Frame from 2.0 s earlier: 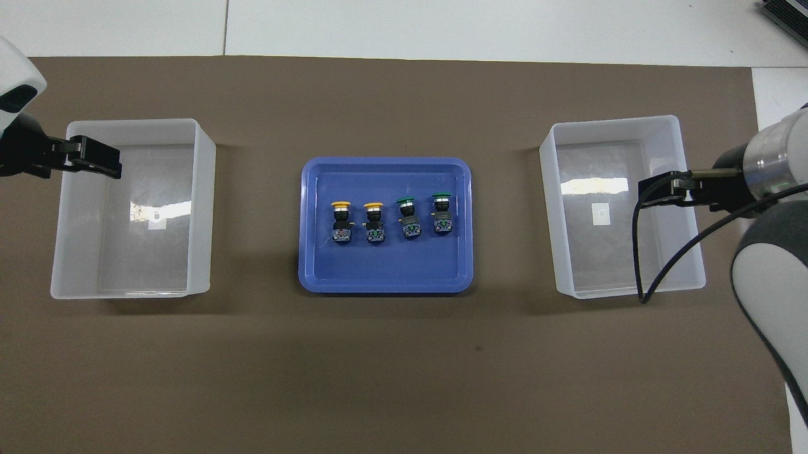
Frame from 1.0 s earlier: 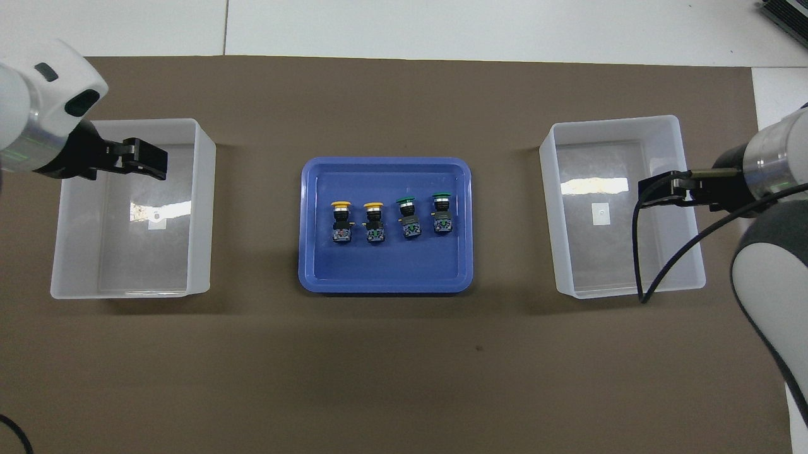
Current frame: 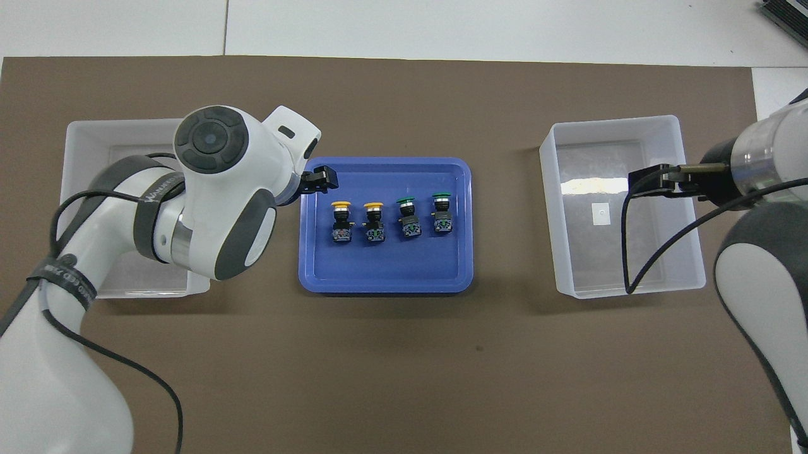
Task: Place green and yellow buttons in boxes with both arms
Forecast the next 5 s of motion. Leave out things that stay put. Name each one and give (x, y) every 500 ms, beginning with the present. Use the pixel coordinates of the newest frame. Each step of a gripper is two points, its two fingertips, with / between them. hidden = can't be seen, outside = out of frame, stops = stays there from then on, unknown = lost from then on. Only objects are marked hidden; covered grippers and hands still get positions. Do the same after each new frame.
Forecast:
yellow push button: (341, 221) (341, 221) (341, 221) (341, 221) (341, 220) (318, 201) (259, 162) (159, 144) (142, 165) (157, 186) (167, 197)
green push button: (442, 213) (442, 213) (442, 213) (442, 213) (442, 213) (442, 213) (442, 213) (494, 184) (589, 169) (621, 168) (620, 163)
robot's left gripper: (322, 186)/(274, 196) (356, 207)/(313, 215) (358, 212)/(316, 220) (359, 219)/(328, 224) (352, 218)/(331, 222) (343, 200)/(321, 204) (282, 161)/(258, 166) (169, 142)/(143, 144) (152, 165)/(127, 166) (172, 188)/(150, 189) (182, 198)/(160, 199)
robot's right gripper: (698, 192)/(633, 190) (603, 173)/(547, 173) (532, 171)/(482, 174) (499, 185)/(454, 190) (471, 196)/(433, 202) (460, 201)/(431, 206) (455, 204)/(433, 208) (490, 174)/(474, 175) (602, 156)/(585, 157) (631, 160)/(614, 161) (631, 153)/(615, 153)

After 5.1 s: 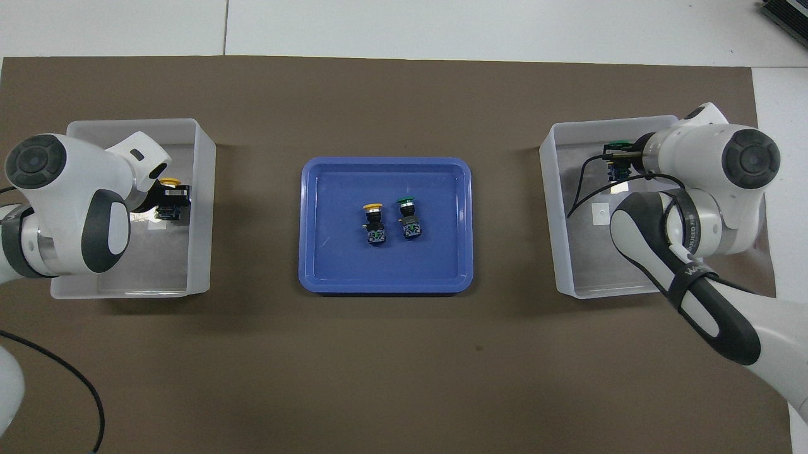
green push button: (409, 217) (409, 217) (409, 217) (409, 217) (409, 217) (409, 217) (411, 215) (439, 198) (528, 167) (584, 178) (601, 179)
robot's left gripper: (183, 199)/(161, 200) (185, 192)/(152, 193) (166, 167)/(131, 168) (219, 156)/(183, 156) (307, 174)/(277, 177) (347, 192)/(320, 196) (345, 189)/(318, 194) (349, 187)/(321, 193) (384, 202)/(355, 206) (392, 214)/(362, 218) (396, 221)/(359, 226)
robot's right gripper: (626, 152)/(611, 152) (636, 140)/(599, 139) (613, 135)/(562, 136) (504, 153)/(455, 162) (447, 180)/(402, 194) (430, 202)/(389, 220) (422, 215)/(398, 226) (443, 196)/(424, 202) (536, 169)/(514, 171) (601, 180)/(579, 184) (613, 183)/(593, 189)

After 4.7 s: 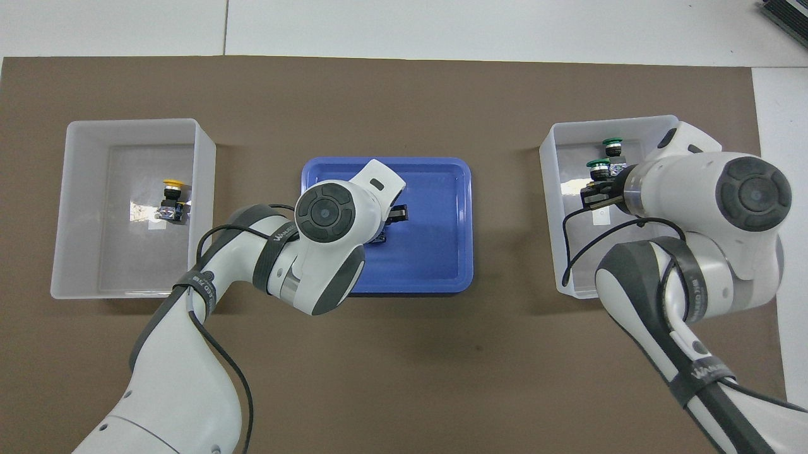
yellow push button: (374, 222) hidden hidden (357, 198) (272, 149) (191, 154) (135, 175) (123, 200) (131, 211) stops
green push button: (601, 183) (601, 177) (599, 169) (593, 161) stops
robot's left gripper: (393, 214)/(359, 218) (397, 224)/(362, 229) (387, 222)/(367, 225) (373, 200)/(353, 204) (286, 150)/(265, 157) (166, 144)/(143, 150) (127, 177)/(104, 181) (129, 205)/(108, 209) (142, 207)/(109, 213) (129, 175)/(89, 179) (138, 164)/(94, 164)
robot's right gripper: (611, 185)/(590, 190) (605, 181)/(586, 187) (612, 167)/(594, 172) (604, 161)/(583, 166) (624, 152)/(581, 164) (666, 173)/(611, 177) (707, 179)/(645, 179) (722, 202)/(656, 202) stops

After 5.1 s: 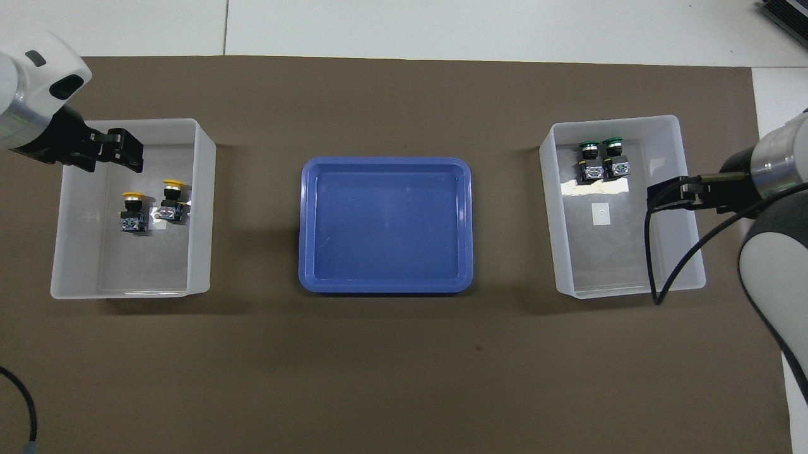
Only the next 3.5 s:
robot's left gripper: (136, 164)/(91, 164) (114, 169)/(62, 168) (115, 156)/(46, 155) (134, 156)/(67, 152) (126, 160)/(59, 153) (122, 167)/(55, 161) (122, 175)/(55, 169) (121, 175)/(54, 170)

